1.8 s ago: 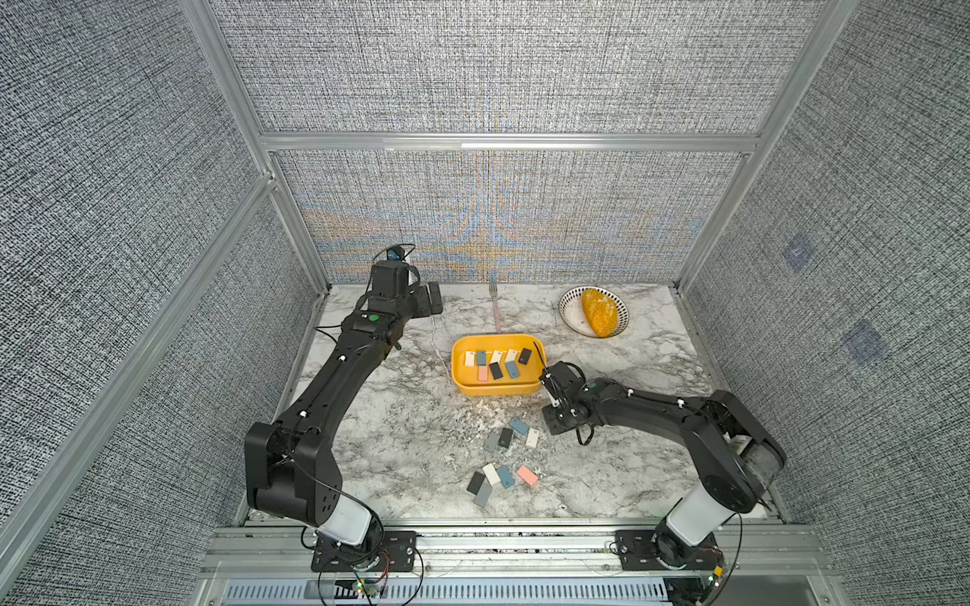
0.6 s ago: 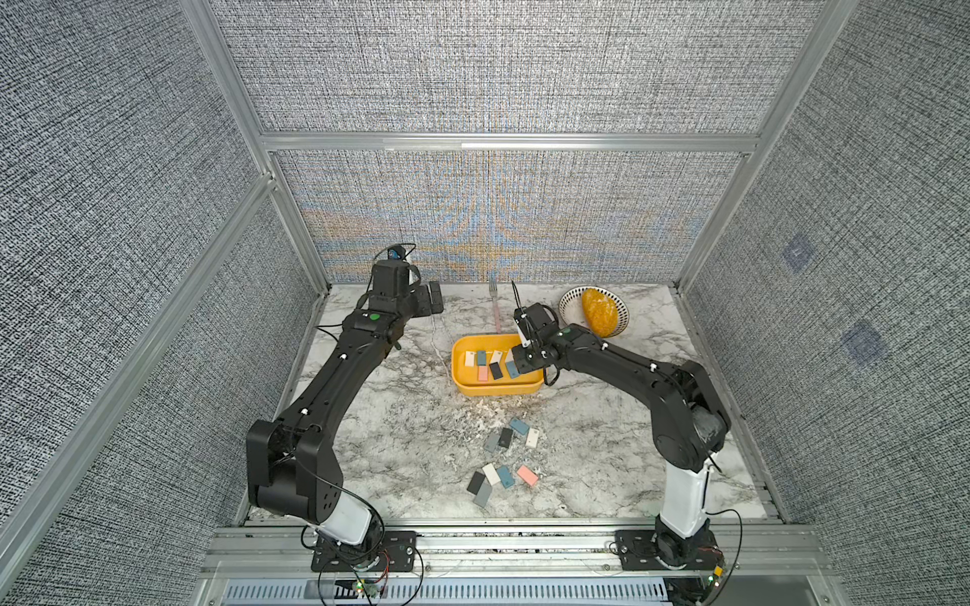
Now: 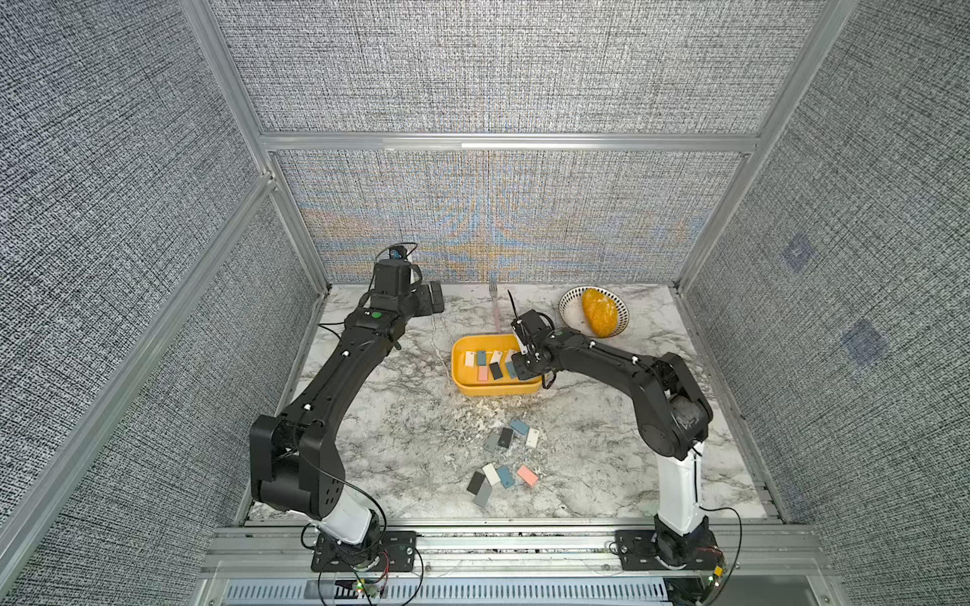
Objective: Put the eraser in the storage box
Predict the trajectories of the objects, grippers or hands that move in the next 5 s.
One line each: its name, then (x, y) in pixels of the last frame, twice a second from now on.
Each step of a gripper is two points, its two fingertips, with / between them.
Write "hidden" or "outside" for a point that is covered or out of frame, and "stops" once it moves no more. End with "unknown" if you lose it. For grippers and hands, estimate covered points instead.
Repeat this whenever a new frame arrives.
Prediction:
right gripper: (517, 374)/(527, 371) (517, 374)/(527, 371) (515, 374)/(527, 370) (514, 374)/(528, 369) (514, 371)/(529, 367) (516, 379)/(531, 374) (518, 419)/(532, 411) (516, 435)/(530, 426) stops

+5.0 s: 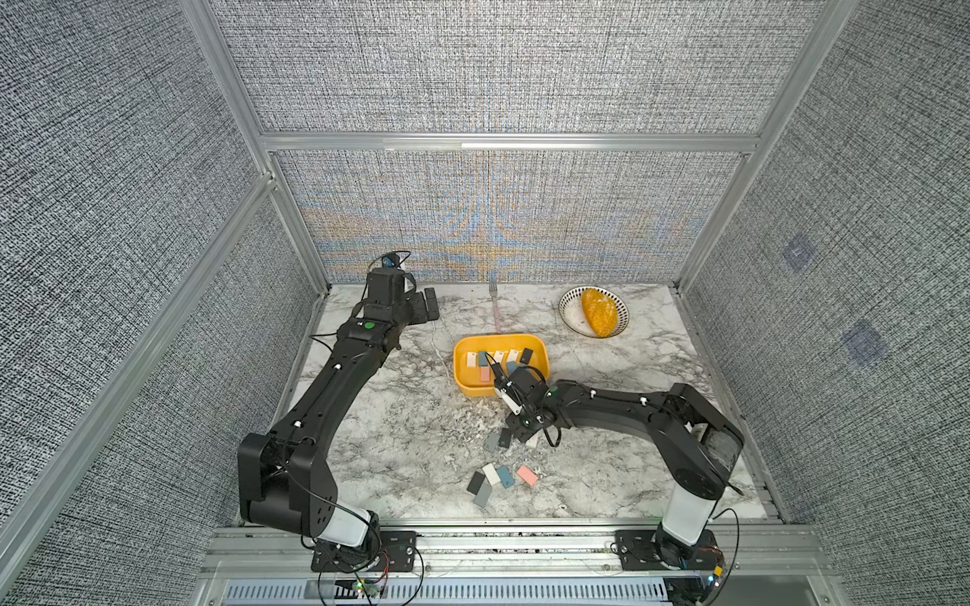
right gripper: (512, 432)/(523, 423) (511, 398)/(522, 390) (512, 378)/(523, 372) (515, 367)/(526, 362) (515, 363)/(526, 359) (515, 362)/(526, 358) (514, 362)/(527, 358) (515, 357)/(529, 352) (522, 392)/(537, 390) (524, 427)/(540, 427) (523, 439)/(540, 441)

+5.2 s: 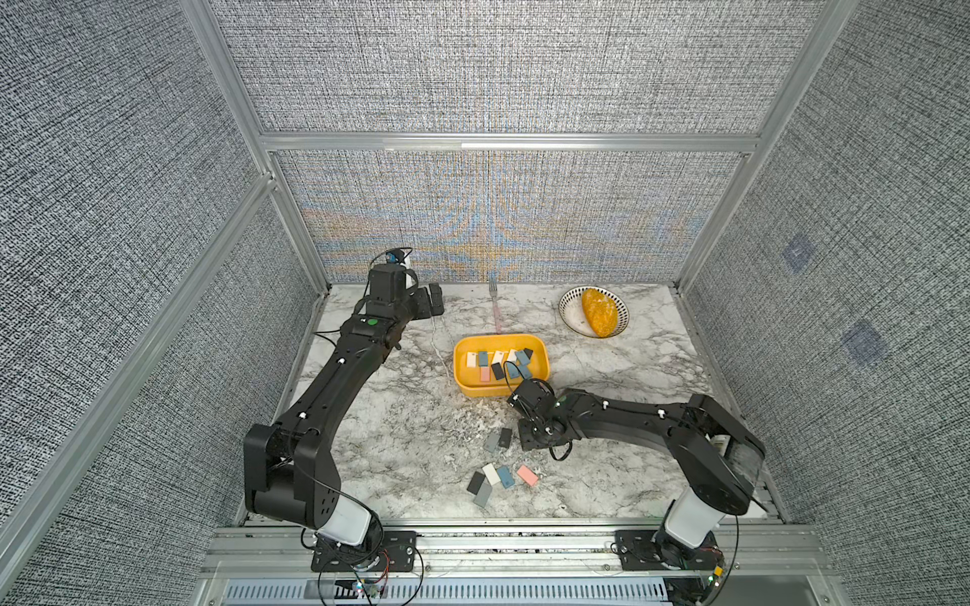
right gripper: (523, 441)/(540, 442) (524, 439)/(537, 441) (518, 422)/(528, 422) (509, 372)/(520, 371) (500, 359)/(510, 357) (498, 357)/(509, 355) (497, 357)/(509, 354) (496, 356)/(509, 353) (501, 375)/(514, 369) (515, 421)/(529, 412) (524, 472)/(537, 462)

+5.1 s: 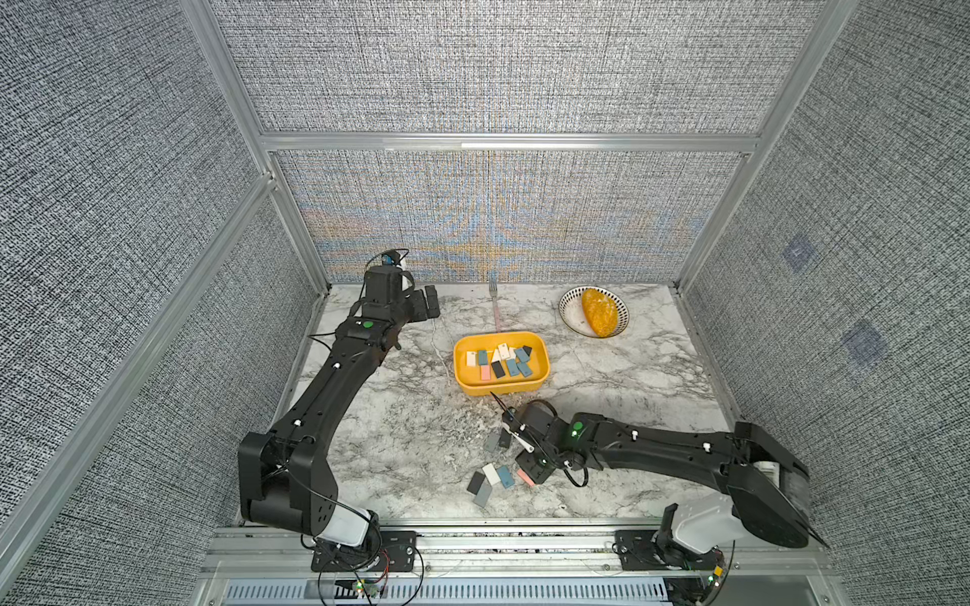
pink eraser: (527, 476) hidden hidden hidden hidden hidden hidden hidden hidden (485, 356) (485, 356)
right gripper: (523, 477)/(537, 467) (521, 483)/(535, 473) (521, 483)/(533, 473) (520, 472)/(529, 463) (507, 415)/(516, 407) (486, 369)/(495, 361) (481, 363)/(490, 356) (479, 362)/(491, 353) (478, 357)/(490, 349) (493, 386)/(506, 378) (498, 423)/(511, 415)

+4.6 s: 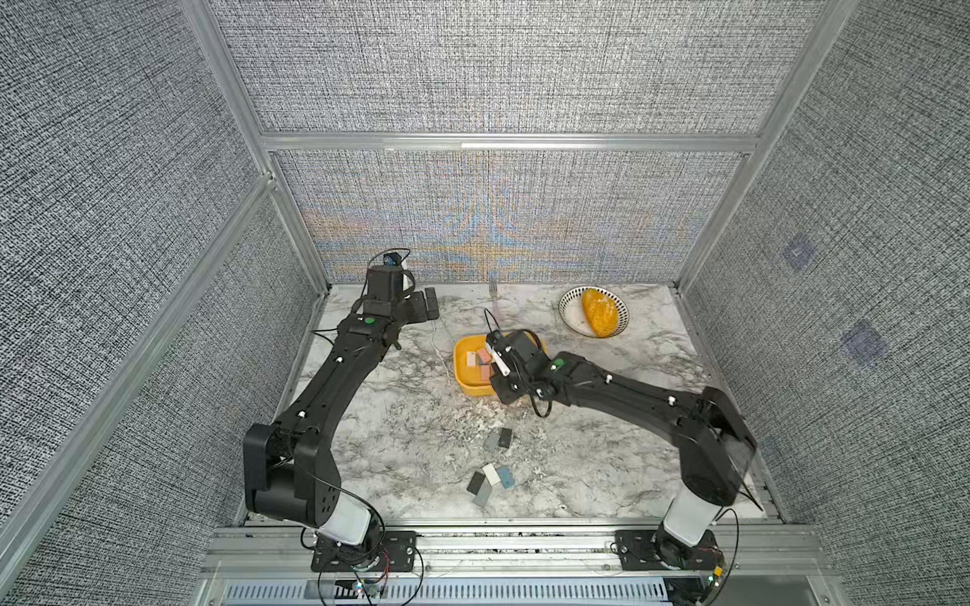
right gripper: (497, 398)/(511, 391) (498, 429)/(511, 421) (498, 459)/(512, 450) (499, 489)/(512, 480) (497, 486)/(508, 479) (503, 478)/(513, 470) (504, 413)/(514, 408) (487, 362)/(497, 358) stops

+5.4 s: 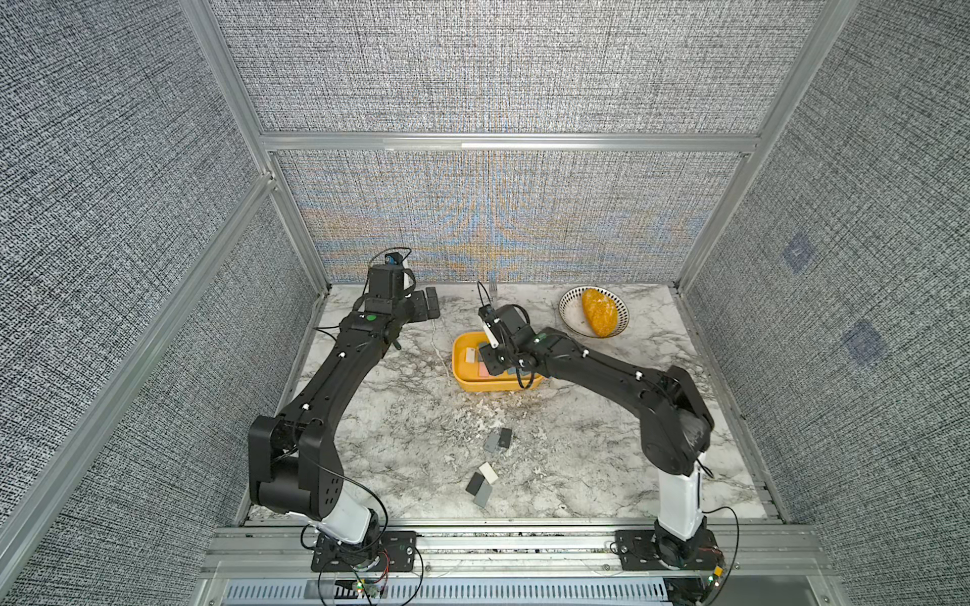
right gripper: (485, 368)/(499, 362) (500, 438)/(514, 432) (497, 454)/(512, 449) (495, 452)/(510, 448) (493, 446)/(508, 442) (490, 442)/(505, 439) (490, 443)/(504, 440) (492, 445)/(503, 441) (492, 436)/(503, 432) (492, 409)/(503, 406) (496, 368)/(506, 365)

